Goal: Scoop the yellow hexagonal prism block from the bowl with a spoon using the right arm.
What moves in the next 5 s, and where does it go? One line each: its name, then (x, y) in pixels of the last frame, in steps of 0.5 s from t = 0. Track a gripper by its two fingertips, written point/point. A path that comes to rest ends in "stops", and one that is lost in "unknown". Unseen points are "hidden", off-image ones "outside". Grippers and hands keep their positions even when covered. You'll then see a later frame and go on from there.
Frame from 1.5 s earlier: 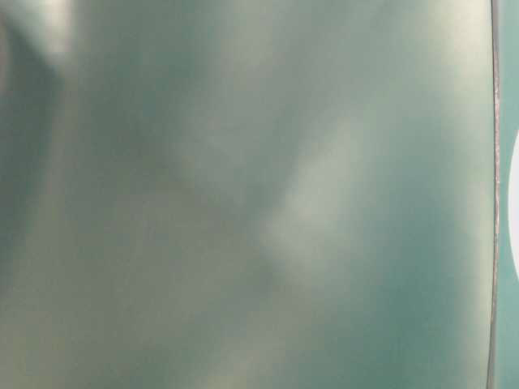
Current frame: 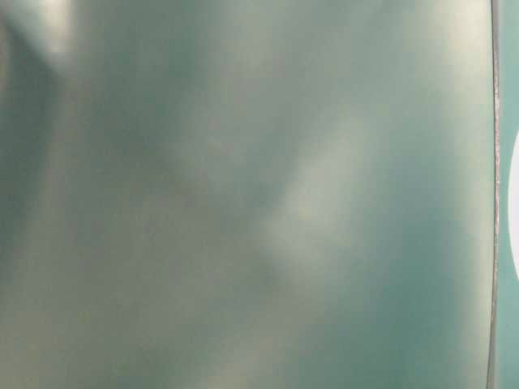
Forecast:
robot's right gripper: outside outside outside outside outside outside outside outside outside/(436, 11) (471, 61)/(468, 68) (509, 88)/(503, 94)

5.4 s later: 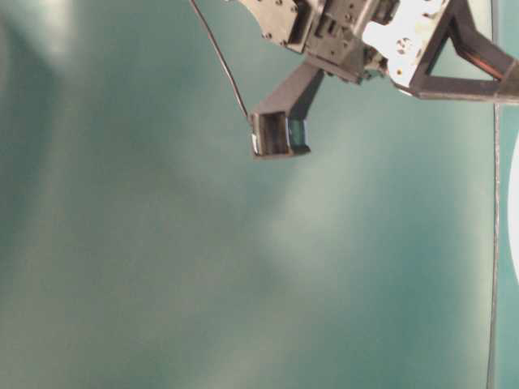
red spoon: (496, 71) (503, 106) (493, 116) (485, 99) (488, 107) (490, 114) (489, 152) (487, 183) (469, 212) (366, 238) (233, 187)
yellow hexagonal block: hidden hidden hidden hidden hidden hidden hidden hidden hidden (379, 298) (231, 222)
robot's right gripper: outside outside (500, 131)/(491, 135) (473, 94)/(468, 106) (496, 109)/(487, 124) outside outside/(517, 186) (513, 210)/(498, 211) (468, 215)/(458, 216) (326, 221)/(326, 219) (206, 147)/(215, 147)

